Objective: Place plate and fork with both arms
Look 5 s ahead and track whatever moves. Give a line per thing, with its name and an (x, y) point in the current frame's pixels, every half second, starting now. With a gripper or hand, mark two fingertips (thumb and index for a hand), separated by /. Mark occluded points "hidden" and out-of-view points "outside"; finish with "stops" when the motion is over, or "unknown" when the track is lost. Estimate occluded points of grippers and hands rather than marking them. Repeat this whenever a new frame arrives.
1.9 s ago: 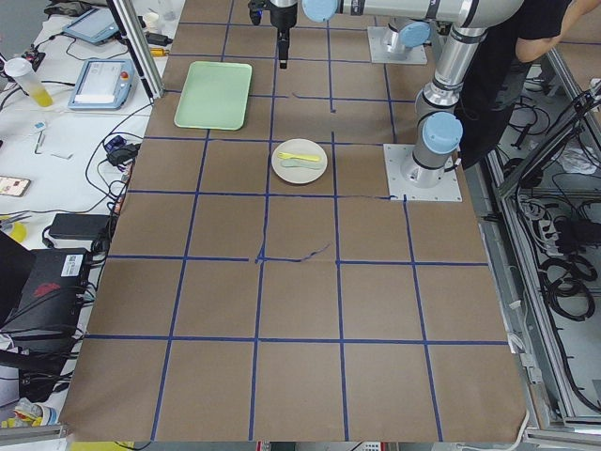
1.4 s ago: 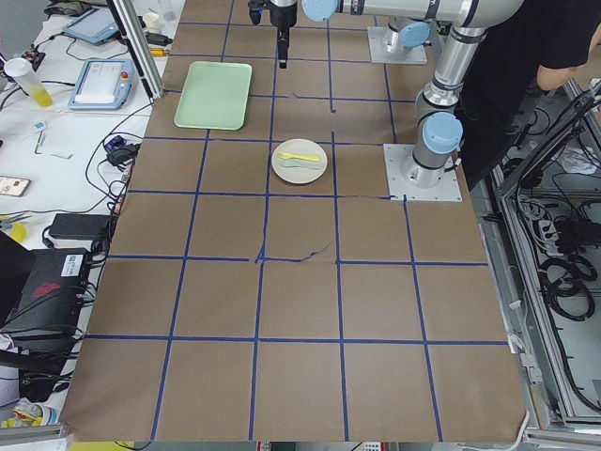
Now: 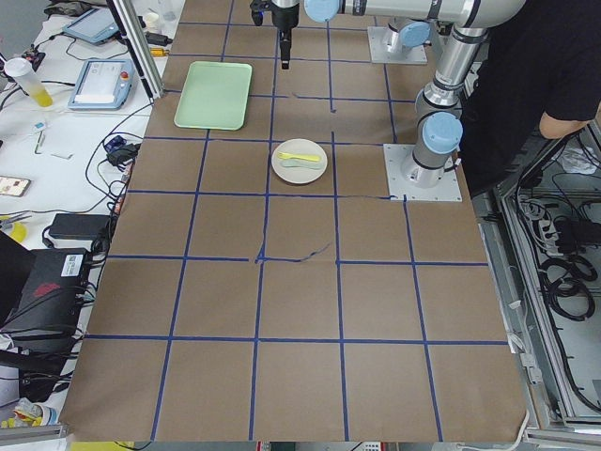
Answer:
white round plate: (300, 161) (300, 161) (300, 161) (300, 161) (300, 161) (295, 158) (281, 151) (268, 144) (245, 128) (223, 110) (209, 95)
yellow plastic fork: (299, 157) (299, 157) (299, 157) (299, 157) (299, 157) (294, 154) (281, 146) (268, 138) (245, 123) hidden hidden
pale green spoon: (300, 164) (300, 164) (300, 164) (300, 164) (300, 164) (296, 162) (283, 154) (270, 146) hidden hidden hidden
robot's left gripper: (285, 70)/(285, 52) (284, 73)/(284, 55) (280, 123)/(280, 103) (289, 176)/(289, 155) (294, 191)/(295, 173) (297, 187)/(297, 182) (287, 183)/(287, 181) (268, 165)/(268, 164) (247, 151)/(247, 150) (222, 129)/(222, 127) (207, 111)/(207, 110)

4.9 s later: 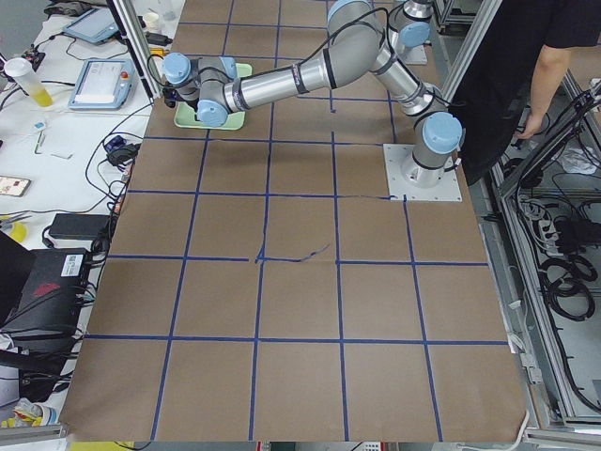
person's hand: (517, 133)/(516, 138) (525, 101)/(523, 107) (523, 96)/(520, 103) (533, 81)/(533, 87) (544, 66)/(547, 71) outside outside outside outside outside outside
robot's left gripper: (208, 114)/(208, 113) (211, 106)/(211, 105) (213, 108)/(213, 107) (213, 111)/(214, 101) (218, 110)/(220, 89) (249, 107)/(250, 86) (278, 83)/(275, 64) (295, 79)/(291, 60) stops
robot's right gripper: outside outside outside outside outside outside outside outside (273, 9)/outside (244, 38)/(245, 24) (226, 70)/(228, 56)

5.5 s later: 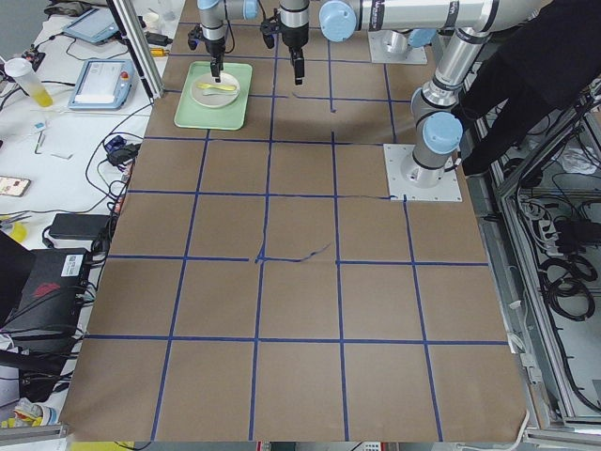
yellow plastic fork: (216, 86) (216, 86) (216, 86) (216, 84) (216, 82) (217, 75) (219, 68) (220, 63) (220, 68) (221, 71) (222, 73)
robot's right gripper: (219, 82)/(222, 71) (218, 84)/(220, 78) (219, 88)/(221, 81) (219, 89)/(221, 83) (220, 88)/(221, 86) (220, 86)/(220, 85) (224, 75)/(224, 74) (225, 67)/(225, 66) (224, 72)/(225, 71) (226, 76)/(226, 71) (226, 77)/(226, 65)

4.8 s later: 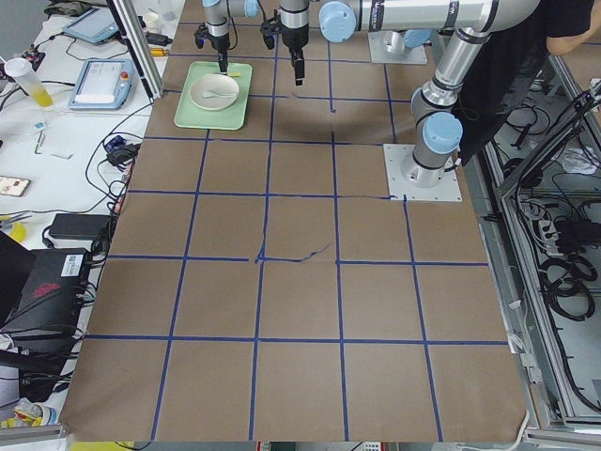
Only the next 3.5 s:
robot's left gripper: (299, 86)/(295, 67) (299, 86)/(295, 67) (299, 85)/(294, 66) (299, 84)/(295, 65) (299, 84)/(295, 65) (296, 82)/(291, 63) (294, 67)/(293, 49) (295, 65)/(294, 47)
robot's right gripper: (226, 77)/(227, 68) (226, 72)/(226, 60) (248, 39)/(247, 25) (286, 14)/outside (299, 3)/outside outside stops

